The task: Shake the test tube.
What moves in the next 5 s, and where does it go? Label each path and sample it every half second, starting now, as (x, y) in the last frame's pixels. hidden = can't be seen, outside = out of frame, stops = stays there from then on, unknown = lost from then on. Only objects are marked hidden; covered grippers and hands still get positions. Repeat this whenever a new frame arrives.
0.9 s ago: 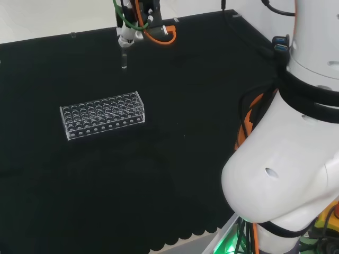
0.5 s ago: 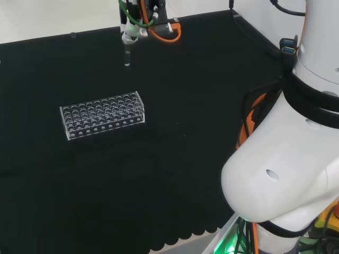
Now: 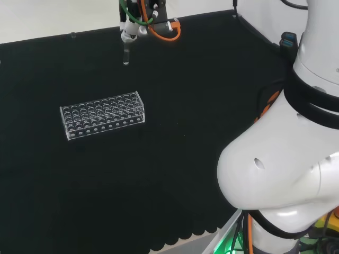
clear glass test tube: (127, 50) (108, 52) (120, 43) (132, 34) (138, 31) (112, 55) (106, 58) (123, 58) (139, 55) (126, 57) (125, 58)
robot's hand: (125, 33) (106, 33) (82, 38) (127, 4) (135, 14) (110, 36) (99, 40) (122, 40) (140, 37) (123, 39) (120, 40)

